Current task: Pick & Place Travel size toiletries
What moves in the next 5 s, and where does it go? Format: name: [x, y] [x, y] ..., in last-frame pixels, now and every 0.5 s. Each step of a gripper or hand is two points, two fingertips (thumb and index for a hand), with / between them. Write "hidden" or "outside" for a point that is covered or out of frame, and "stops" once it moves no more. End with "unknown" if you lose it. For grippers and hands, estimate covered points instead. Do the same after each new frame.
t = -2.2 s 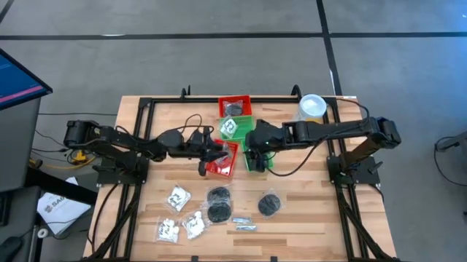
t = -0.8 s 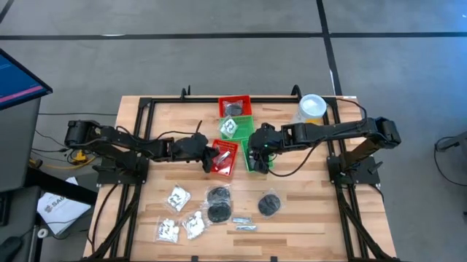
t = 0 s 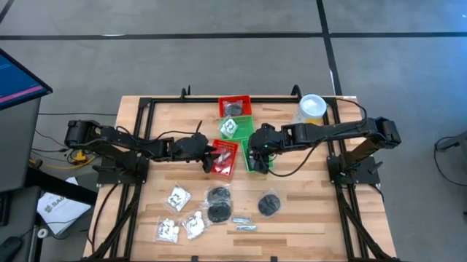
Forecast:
bagged black disc: [269, 204] [269, 204] [269, 204] [269, 205] [267, 206] [267, 207] [265, 208] [264, 209] stops
robot's right gripper: [250, 155]/[251, 148] [259, 182]/[260, 174] [269, 192]/[271, 185] [270, 192]/[273, 186] [269, 195]/[273, 189] [271, 193]/[272, 192] [267, 193]/[267, 193] [265, 193]/[265, 193] [266, 196]/[267, 191] [263, 200]/[265, 192] [258, 200]/[261, 192]

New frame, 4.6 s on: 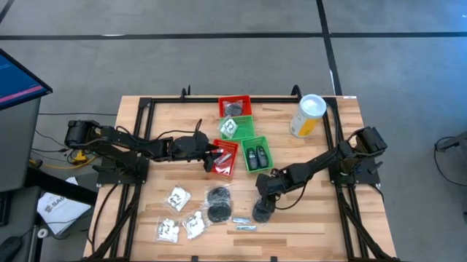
robot's right gripper: [262, 199]/[265, 191] [257, 201]/[260, 193] [260, 197]/[260, 195] [257, 196]/[257, 196] [258, 206]/[258, 205] [263, 221]/[262, 208] [266, 223]/[264, 204] [264, 220]/[263, 202] [263, 215]/[263, 208] [261, 210]/[261, 210] [258, 202]/[258, 202]

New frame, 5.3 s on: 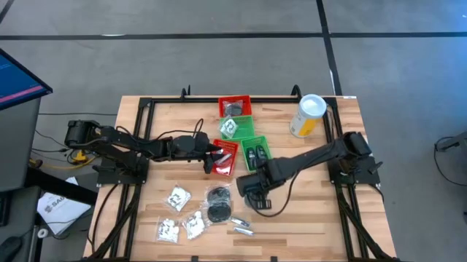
bagged black disc: [252, 199] [250, 162] [241, 125] [233, 108] [233, 106] [233, 106] [234, 108] [234, 108] hidden hidden hidden
robot's left gripper: [222, 149]/[225, 155] [222, 148]/[225, 155] [223, 148]/[225, 154] [223, 148]/[226, 154] [224, 151]/[226, 158] [224, 152]/[226, 159] [221, 170]/[221, 177] [210, 188]/[210, 195] [202, 197]/[203, 203] [200, 199]/[201, 204] [203, 204]/[204, 208]
robot's right gripper: [256, 186]/[256, 186] [254, 150]/[254, 150] [249, 114]/[249, 114] [245, 100]/[245, 100] [241, 98]/[241, 98] [236, 96]/[238, 93] [230, 109]/[233, 104] [230, 125]/[231, 120] stops

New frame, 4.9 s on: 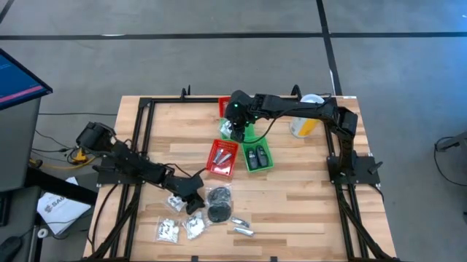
bagged black disc: [218, 212] [215, 204] [212, 196] [210, 183] [215, 175] [216, 176] [216, 177] [216, 175] [218, 167] [219, 160] [225, 140]
robot's left gripper: [203, 204]/[204, 208] [205, 206]/[205, 206] [204, 196]/[204, 196] [206, 183]/[206, 183] [209, 173]/[209, 173] [214, 175]/[214, 175] [215, 173]/[215, 173] [215, 173]/[215, 173] [215, 173]/[215, 173] [216, 164]/[216, 165] [212, 155]/[212, 158]
robot's right gripper: [229, 128]/[230, 123] [229, 128]/[230, 123] [226, 139]/[227, 134] [222, 147]/[221, 141] [223, 162]/[221, 156] [219, 164]/[218, 158] [221, 171]/[218, 165] [217, 171]/[215, 165] [219, 170]/[218, 170] [222, 165]/[222, 165] [228, 135]/[228, 135]

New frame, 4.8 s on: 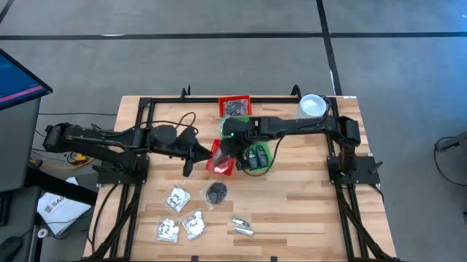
bagged black disc: [220, 156] [231, 116] [232, 104] stops
human hand: outside outside [258, 258]/[263, 252] [259, 252]/[263, 245] [257, 250]/[262, 242] [254, 257]/[258, 250] outside outside outside outside outside
robot's left gripper: [213, 154]/[213, 157] [210, 160]/[210, 163] [207, 164]/[207, 166] [207, 164]/[207, 167] [207, 165]/[207, 167] [200, 176]/[201, 179] [183, 192]/[184, 194] [172, 194]/[175, 197] [166, 193]/[170, 197] [168, 196]/[171, 199] [173, 199]/[173, 199]
robot's right gripper: [225, 152]/[225, 152] [233, 109]/[233, 109] [238, 98]/[238, 98] [239, 97]/[239, 97] [236, 100]/[237, 98] [232, 107]/[234, 99] [229, 126]/[230, 117] [228, 133]/[228, 124] stops

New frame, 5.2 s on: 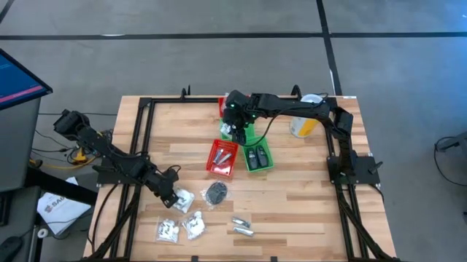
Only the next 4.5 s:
clear bag of white pieces: [182, 200] [189, 185] [198, 166] [210, 144] [219, 132] [224, 129] [228, 127] [231, 126] stops
robot's left gripper: [173, 199]/[173, 199] [185, 188]/[185, 188] [193, 169]/[193, 169] [203, 144]/[203, 144] [217, 129]/[217, 129] [230, 121]/[230, 121] [230, 126]/[230, 126] [230, 127]/[230, 128] [229, 126]/[230, 129] [225, 121]/[228, 126]
robot's right gripper: [229, 133]/[229, 126] [231, 137]/[231, 130] [239, 145]/[239, 138] [241, 157]/[241, 150] [245, 161]/[245, 155] [245, 163]/[244, 157] [243, 163]/[243, 157] stops

